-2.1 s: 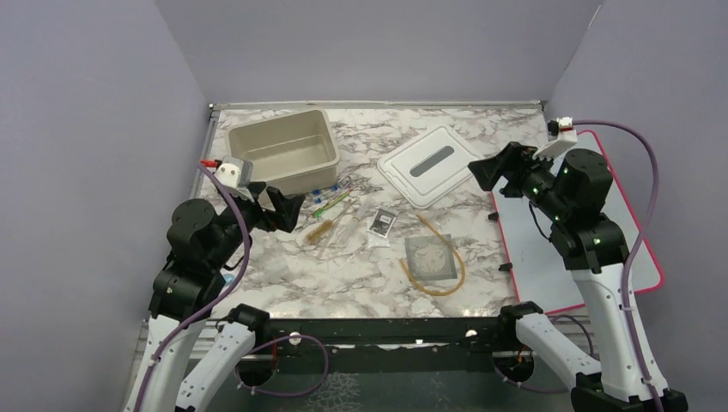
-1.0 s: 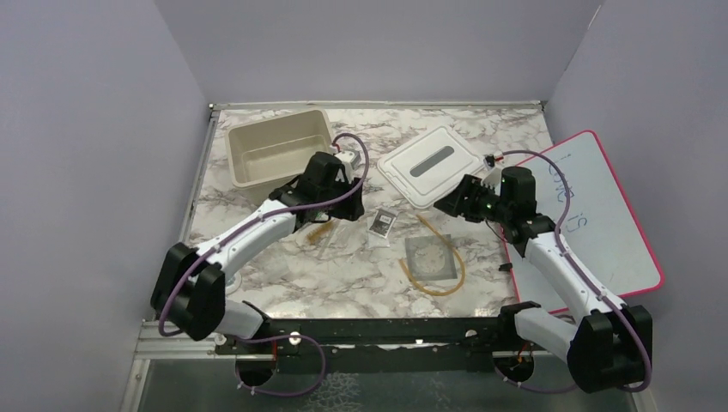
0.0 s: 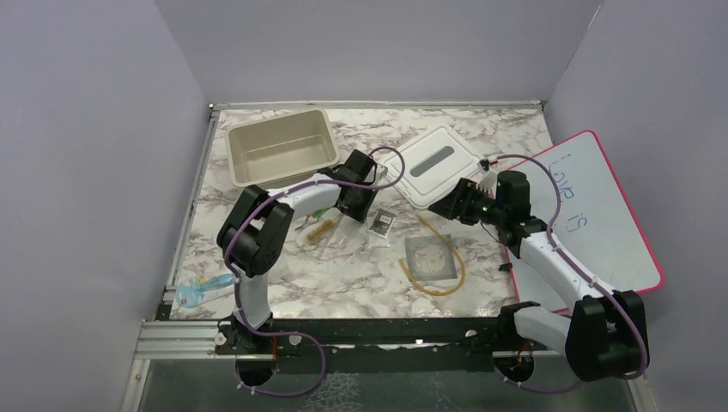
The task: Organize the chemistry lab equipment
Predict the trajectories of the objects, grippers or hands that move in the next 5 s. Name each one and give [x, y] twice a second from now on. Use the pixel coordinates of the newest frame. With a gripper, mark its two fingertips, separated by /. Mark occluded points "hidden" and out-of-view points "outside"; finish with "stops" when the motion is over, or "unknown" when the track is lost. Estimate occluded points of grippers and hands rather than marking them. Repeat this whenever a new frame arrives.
thin glass rod: [351, 220] [340, 199] [303, 146] [296, 153] [292, 153] [289, 157] [290, 160] [291, 162] [291, 159] [289, 151] [289, 151]
robot's left gripper: [360, 219]/[364, 221] [361, 189]/[364, 191] [306, 124]/[310, 127] [307, 144]/[310, 147] [299, 141]/[301, 144] [286, 141]/[289, 146] [284, 138]/[293, 149] [277, 106]/[293, 116] [325, 140]/[345, 153] [349, 206]/[358, 215] [339, 213]/[349, 222]
robot's right gripper: [431, 207]/[443, 210] [434, 202]/[445, 206] [434, 196]/[445, 200] [431, 198]/[442, 203] [430, 196]/[441, 201] [428, 189]/[439, 195] [428, 188]/[439, 194] [429, 189]/[441, 195] [431, 201]/[443, 207] [431, 206]/[442, 212] [430, 208]/[442, 215]

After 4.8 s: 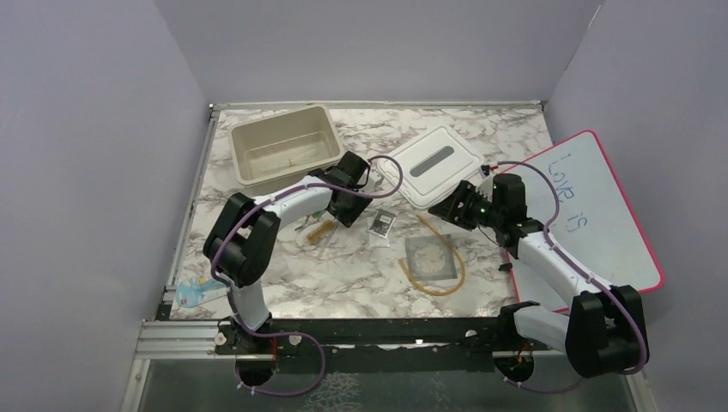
test tube brush: [332, 222] [332, 222] [332, 222] [331, 222] [331, 223] [330, 224] [330, 224] hidden [280, 149] [283, 150] [286, 154]
robot's left gripper: [341, 216]/[351, 224] [337, 217]/[345, 224] [338, 218]/[343, 222] [340, 217]/[340, 217] [336, 220]/[338, 222] [333, 222]/[335, 223] [333, 217]/[333, 217] [336, 138]/[336, 138] [276, 143]/[276, 143] [286, 148]/[286, 148] [284, 140]/[288, 147]

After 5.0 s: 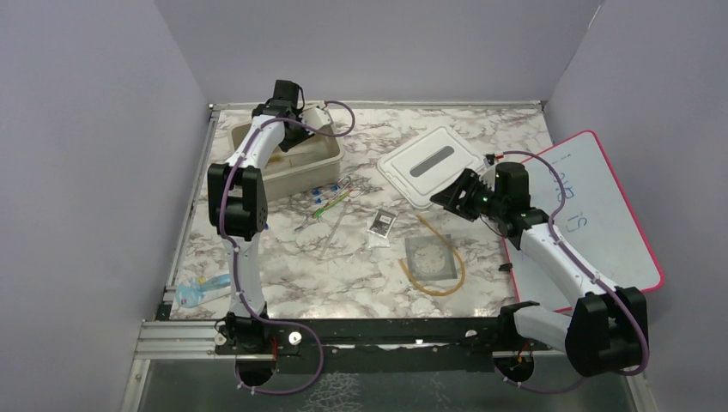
robot's left gripper: [284, 140]/[288, 147] [280, 112]/[288, 122] [281, 96]/[308, 109] [326, 166]/[355, 181] [330, 220]/[345, 226] [335, 235]/[344, 238] [330, 230]/[342, 235] [327, 229]/[340, 234] [336, 233]/[339, 234] [339, 230]/[342, 231] [336, 230]/[336, 230]

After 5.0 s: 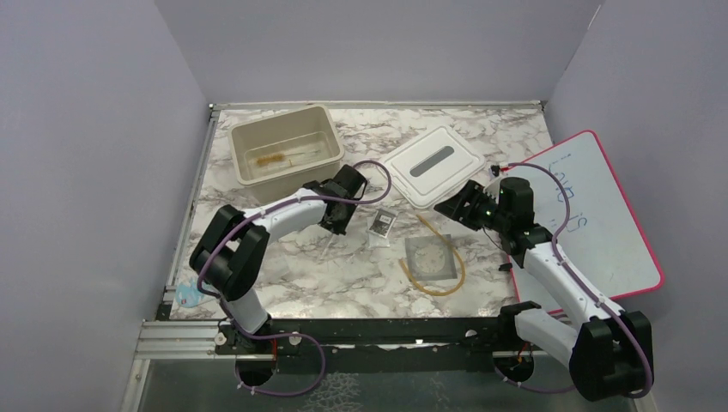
clear plastic pipette: [334, 234] [321, 191] [294, 157] [283, 153] [288, 156] [290, 156] hidden hidden [296, 154] stops
robot's left gripper: [336, 231]/[336, 231] [341, 170]/[341, 170] [280, 130]/[280, 130] [281, 143]/[281, 143] [284, 145]/[284, 145] [285, 143]/[287, 148] [285, 112]/[291, 124] [323, 120]/[338, 141] [344, 178]/[357, 203] [342, 197]/[348, 208] [331, 205]/[334, 210]

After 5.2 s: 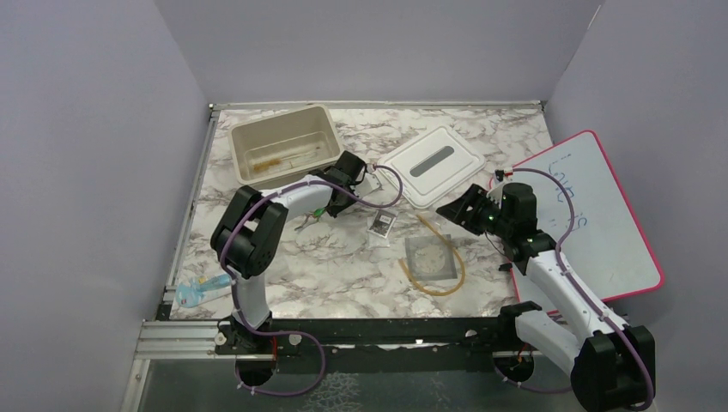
green and yellow spatula: [332, 204] [333, 201] hidden hidden hidden hidden hidden hidden [289, 158] stops
robot's left gripper: [331, 205]/[333, 210] [334, 204]/[334, 204] [331, 181]/[331, 181] [305, 144]/[305, 144] [292, 154]/[292, 154] [293, 158]/[294, 159] [292, 153]/[296, 162] [300, 112]/[308, 125] [358, 179]/[363, 191] [321, 213]/[324, 221] [306, 226]/[309, 232]

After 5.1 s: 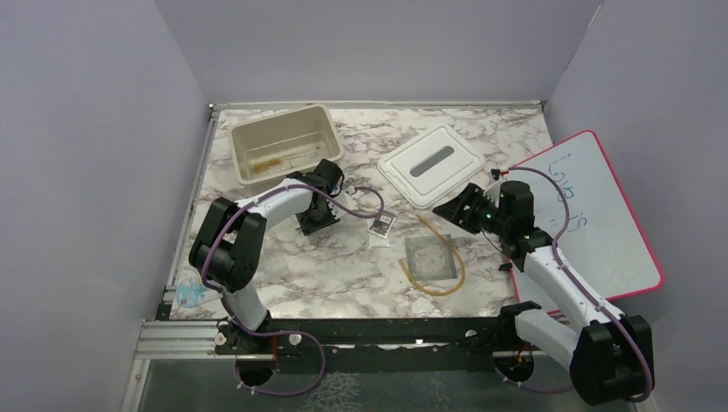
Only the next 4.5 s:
metal crucible tongs: [328, 204] [328, 204] [329, 206] [340, 209] [348, 209] [354, 209] [359, 207] [363, 196] [370, 178] [372, 170]
robot's left gripper: [305, 228]/[308, 234] [298, 227]/[302, 235] [298, 231]/[299, 232] [321, 228]/[322, 229] [330, 227]/[331, 228] [338, 229]/[339, 229] [340, 228]/[341, 229] [341, 226]/[342, 227] [342, 202]/[358, 212] [358, 173]/[373, 184]
robot's right gripper: [436, 209]/[447, 216] [436, 210]/[447, 217] [436, 210]/[447, 217] [432, 211]/[443, 218] [412, 216]/[423, 223] [366, 202]/[379, 217] [358, 196]/[368, 210] [361, 194]/[361, 194] [372, 164]/[372, 164] [370, 161]/[370, 161]

